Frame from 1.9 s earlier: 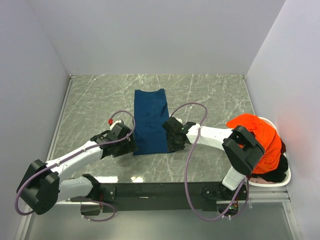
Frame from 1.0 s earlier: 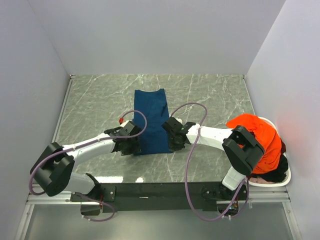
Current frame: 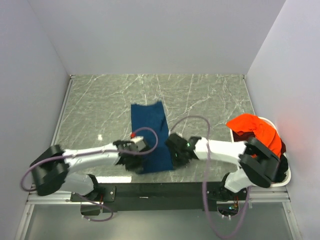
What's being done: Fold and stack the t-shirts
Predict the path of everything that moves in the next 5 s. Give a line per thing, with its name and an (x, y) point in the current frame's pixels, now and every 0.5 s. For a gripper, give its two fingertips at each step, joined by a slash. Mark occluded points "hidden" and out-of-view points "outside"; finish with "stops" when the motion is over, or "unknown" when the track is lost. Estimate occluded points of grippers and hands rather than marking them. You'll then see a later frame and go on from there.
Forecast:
blue t-shirt: (151, 139) (155, 142) (154, 137) (154, 134) (154, 132) stops
robot's left gripper: (138, 171)/(138, 171) (137, 163)/(137, 163) (133, 139)/(133, 139) (133, 126)/(133, 126) (130, 122)/(135, 121) (126, 118)/(134, 116) (139, 115)/(142, 115) (135, 114)/(140, 111) (144, 116)/(147, 115) (136, 137)/(137, 136) (113, 125)/(125, 119)
robot's right gripper: (175, 167)/(175, 167) (182, 159)/(182, 159) (176, 134)/(176, 134) (172, 122)/(172, 122) (171, 120)/(173, 120) (166, 114)/(170, 114) (161, 117)/(163, 118) (164, 113)/(166, 114) (160, 122)/(161, 123) (166, 137)/(167, 138) (144, 133)/(146, 134)

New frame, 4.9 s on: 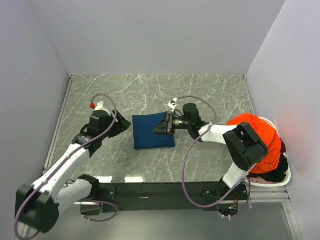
robot's left gripper: (120, 129)/(130, 123) (105, 125)/(119, 120) (123, 128)/(133, 124) (138, 144)/(139, 143) (133, 126)/(135, 125) (136, 121)/(138, 120) (130, 120)/(133, 117) (118, 126)/(129, 121) (128, 144)/(138, 140) (134, 145)/(141, 142) (138, 145)/(140, 145)
robot's right gripper: (152, 131)/(153, 132) (142, 140)/(143, 142) (144, 130)/(146, 131) (161, 139)/(162, 140) (165, 127)/(166, 128) (161, 113)/(163, 115) (168, 111)/(170, 112) (172, 125)/(178, 126) (179, 143)/(186, 144) (177, 144)/(184, 145) (172, 145)/(179, 147)

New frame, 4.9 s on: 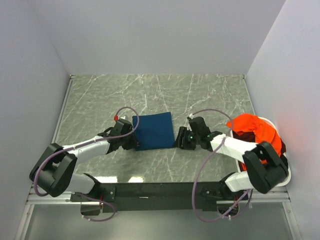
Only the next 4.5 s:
blue t-shirt: (154, 131) (154, 131) (160, 124) (171, 115) (196, 106) (220, 99) (230, 97) (235, 97) stops
robot's left gripper: (138, 145)/(140, 144) (139, 145)/(140, 145) (145, 139)/(145, 139) (144, 129)/(155, 123) (114, 112)/(127, 106) (106, 119)/(120, 114) (106, 121)/(118, 115) (106, 121)/(119, 115) (102, 118)/(116, 112) (88, 116)/(104, 109)
robot's right gripper: (173, 146)/(180, 147) (166, 140)/(171, 142) (173, 137)/(173, 137) (189, 117)/(189, 117) (213, 108)/(213, 108) (239, 103)/(239, 103) (252, 103)/(252, 103) (247, 97)/(253, 100) (231, 78)/(242, 81) (242, 105)/(258, 114)

